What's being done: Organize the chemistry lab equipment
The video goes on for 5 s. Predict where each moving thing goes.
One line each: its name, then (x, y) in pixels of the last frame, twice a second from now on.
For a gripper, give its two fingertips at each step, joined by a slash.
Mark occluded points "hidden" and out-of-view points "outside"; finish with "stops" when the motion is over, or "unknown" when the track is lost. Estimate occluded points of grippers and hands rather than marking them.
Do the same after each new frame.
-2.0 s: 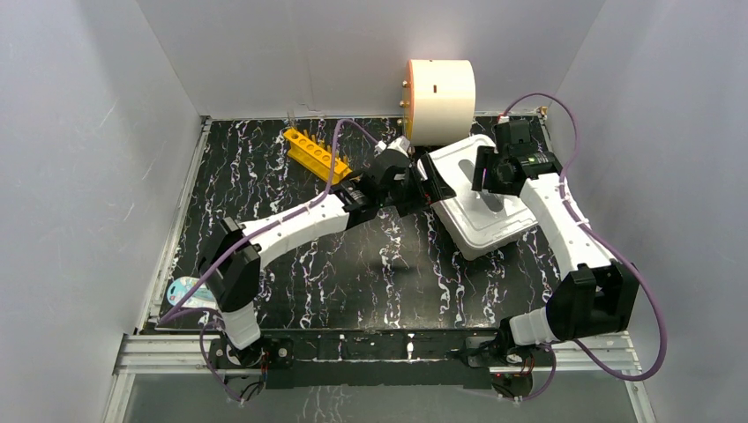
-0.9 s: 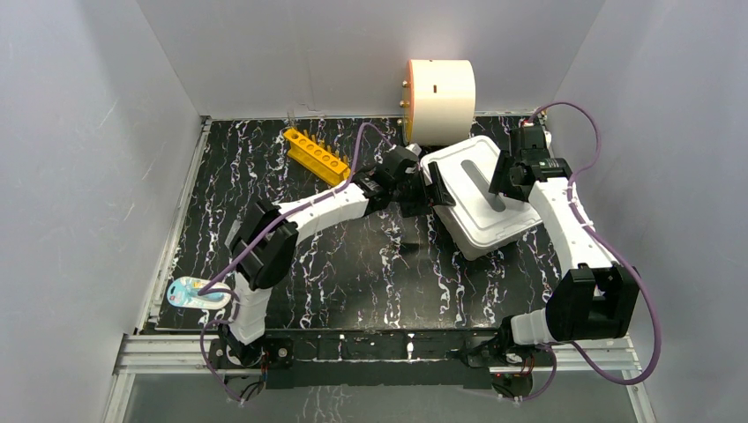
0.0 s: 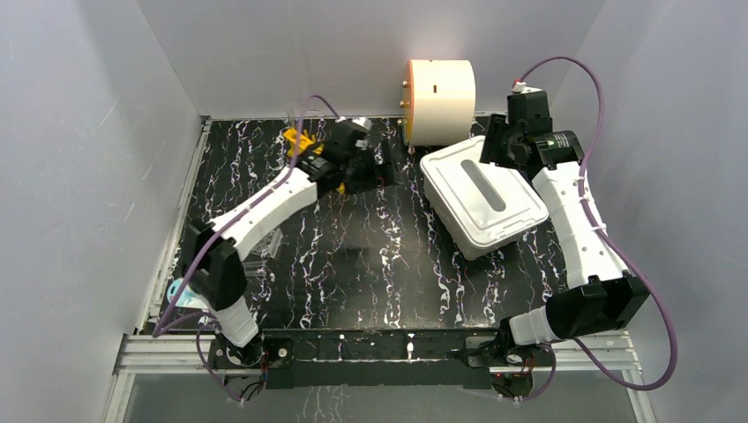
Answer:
blue-capped test tube: (248, 265) (248, 265) (248, 265) (248, 265) (248, 265) hidden hidden hidden hidden (306, 190) (316, 189)
robot's left gripper: (371, 188)/(402, 181) (278, 228)/(303, 214) (247, 266)/(253, 258) (244, 260)/(248, 251) (246, 263)/(250, 253) (248, 265)/(253, 254) (250, 263)/(251, 260) (249, 237)/(251, 233) (271, 206)/(273, 203) (314, 203)/(315, 201) (319, 201)/(320, 200)
robot's right gripper: (485, 157)/(507, 160) (398, 175)/(418, 171) (362, 200)/(379, 193) (362, 203)/(379, 196) (362, 205)/(379, 198) (363, 205)/(380, 198) (364, 204)/(381, 197) (360, 207)/(377, 200) (331, 215)/(347, 209) (328, 171)/(343, 174) (313, 178)/(326, 183)

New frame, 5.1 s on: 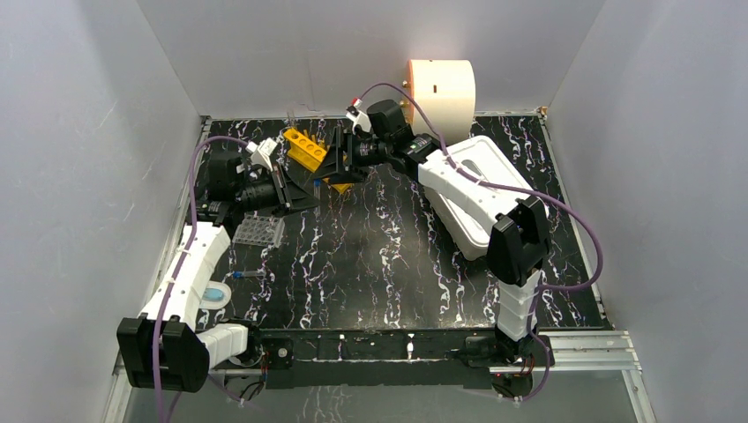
clear plastic tube rack: (257, 231) (257, 231) (257, 231) (257, 231) (257, 231) (266, 232) (279, 234) (290, 235) stops
blue-capped test tube: (318, 189) (318, 193) (326, 193) (336, 193) (347, 193) hidden hidden hidden hidden hidden hidden
robot's left gripper: (318, 202)/(320, 201) (319, 201)/(321, 200) (314, 203)/(324, 199) (267, 203)/(290, 189) (218, 238)/(237, 215) (229, 230)/(240, 215) (262, 227)/(271, 214) (255, 229)/(270, 208) (245, 230)/(257, 209) (241, 233)/(250, 216) (240, 234)/(247, 217)
robot's right gripper: (314, 176)/(328, 181) (315, 183)/(319, 185) (316, 182)/(318, 183) (339, 175)/(341, 175) (345, 174)/(348, 174) (345, 179)/(347, 178) (334, 187)/(337, 186) (312, 189)/(315, 188) (290, 193)/(292, 190) (273, 207)/(275, 205) (263, 205)/(265, 203)

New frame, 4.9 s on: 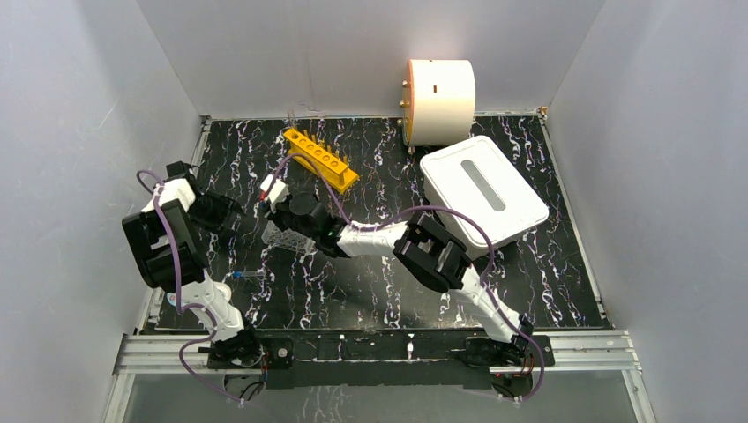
blue-capped test tube: (248, 275) (248, 275) (248, 275) (248, 275) (248, 275) (248, 275) (248, 275) (248, 275) (248, 275) (252, 275) (272, 277)
robot's left gripper: (238, 231)/(244, 217) (237, 231)/(244, 216) (237, 231)/(244, 216) (237, 231)/(244, 217) (237, 231)/(244, 216) (237, 231)/(244, 216) (232, 230)/(241, 211) (207, 225)/(224, 197) (196, 219)/(213, 190) (196, 220)/(213, 191) (199, 213)/(215, 184)
robot's right gripper: (263, 207)/(265, 204) (267, 207)/(269, 204) (268, 208)/(270, 206) (271, 212)/(274, 209) (274, 215)/(277, 212) (274, 218)/(281, 211) (267, 215)/(281, 200) (255, 251)/(263, 231) (253, 287)/(257, 268) (253, 275)/(254, 269) (266, 273)/(266, 270)

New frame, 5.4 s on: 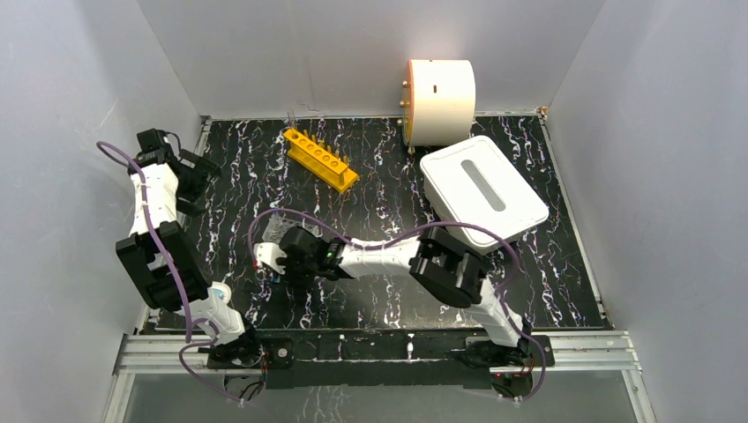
blue-capped test tube: (288, 279) (310, 281) (324, 283) hidden hidden (368, 219) (361, 216) (355, 217) (353, 217) (324, 215) hidden
robot's left gripper: (206, 209)/(221, 179) (226, 197)/(243, 168) (238, 215)/(260, 190) (234, 207)/(260, 182) (270, 192)/(294, 172) (320, 199)/(338, 184) (346, 213)/(358, 203) (350, 216)/(356, 211) (351, 215)/(353, 212) (314, 203)/(318, 202) (272, 212)/(277, 210)
robot's right gripper: (291, 279)/(292, 277) (329, 288)/(330, 283) (330, 286)/(332, 278) (328, 279)/(329, 275) (359, 259)/(361, 257) (365, 225)/(367, 223) (357, 221)/(359, 219) (354, 223)/(357, 222) (351, 226)/(358, 221) (352, 226)/(363, 220) (354, 228)/(366, 222)

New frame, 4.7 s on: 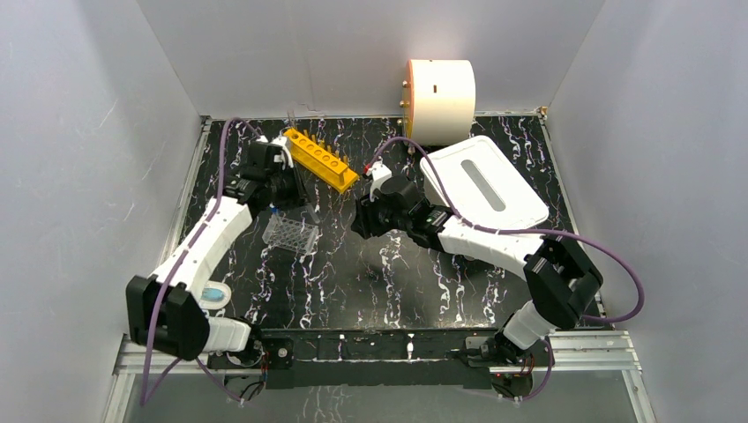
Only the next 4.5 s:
blue-capped test tube: (311, 214) hidden hidden hidden hidden hidden hidden hidden hidden (279, 220)
robot's left gripper: (307, 202)/(312, 201) (271, 210)/(275, 209) (265, 215)/(270, 213) (266, 211)/(271, 210) (267, 207)/(271, 205) (269, 207)/(273, 206) (270, 211)/(274, 210) (268, 212)/(276, 210) (243, 199)/(277, 185) (215, 211)/(253, 191)
robot's right gripper: (352, 225)/(364, 220) (354, 228)/(366, 222) (356, 228)/(367, 222) (357, 231)/(368, 225) (357, 231)/(369, 226) (357, 230)/(369, 225) (358, 230)/(369, 225) (357, 231)/(369, 226) (366, 222)/(384, 216) (426, 191)/(463, 189)

